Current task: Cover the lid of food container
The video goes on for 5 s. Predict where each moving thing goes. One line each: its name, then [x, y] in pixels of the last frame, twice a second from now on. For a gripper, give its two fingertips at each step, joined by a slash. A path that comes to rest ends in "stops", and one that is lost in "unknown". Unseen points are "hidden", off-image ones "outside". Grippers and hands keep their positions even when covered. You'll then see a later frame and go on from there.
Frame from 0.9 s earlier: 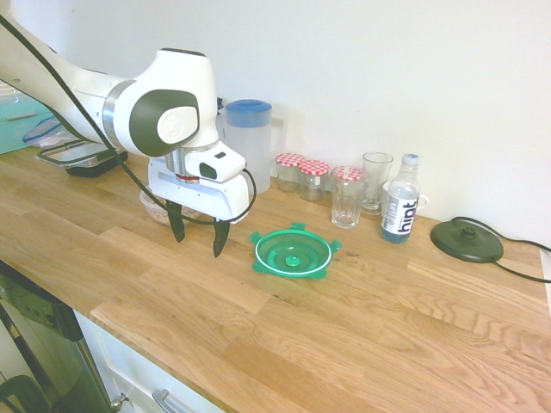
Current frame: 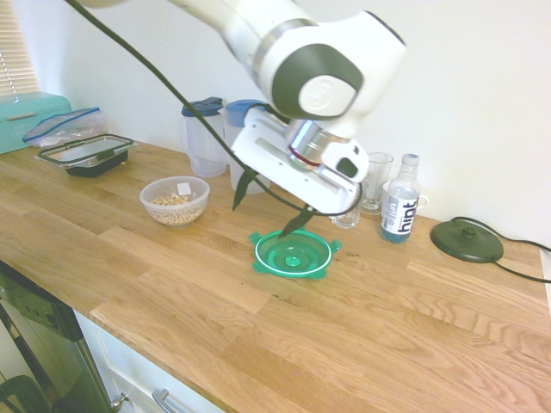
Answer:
green round lid: [294, 254] [294, 254] [294, 254] [290, 253] [286, 253] [284, 254] [277, 251] [286, 254] [284, 238] [266, 201] [249, 164]
gripper: [281, 235]/[243, 210] [343, 262]/[312, 231] [349, 270]/[323, 239] [323, 269]/[299, 239] [307, 267]/[286, 237] [302, 271]/[291, 254] [300, 267]/[296, 262] [307, 282]/[307, 282] [333, 204]/[333, 204] [325, 157]/[325, 157] [260, 126]/[260, 126]

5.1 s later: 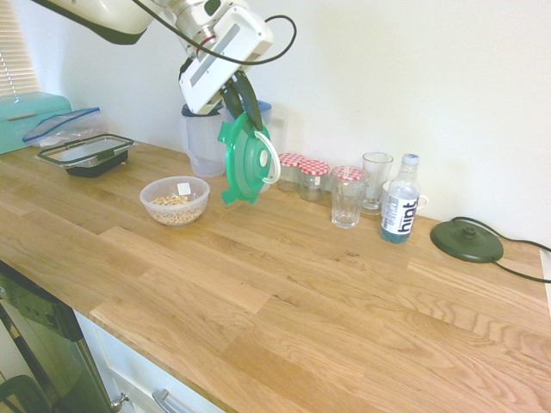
green round lid: [247, 159] [210, 148] [186, 152] [184, 160] [182, 167] [178, 172] [174, 178] [172, 182] [171, 186] stops
gripper: [255, 126]/[255, 126] [201, 113]/[201, 113] [178, 121]/[178, 121] [176, 132]/[176, 132] [171, 141]/[171, 141] [169, 144]/[169, 144] [162, 153]/[162, 153] [153, 167]/[150, 178] [148, 149]/[139, 168] [149, 122]/[127, 136] [159, 120]/[130, 118]

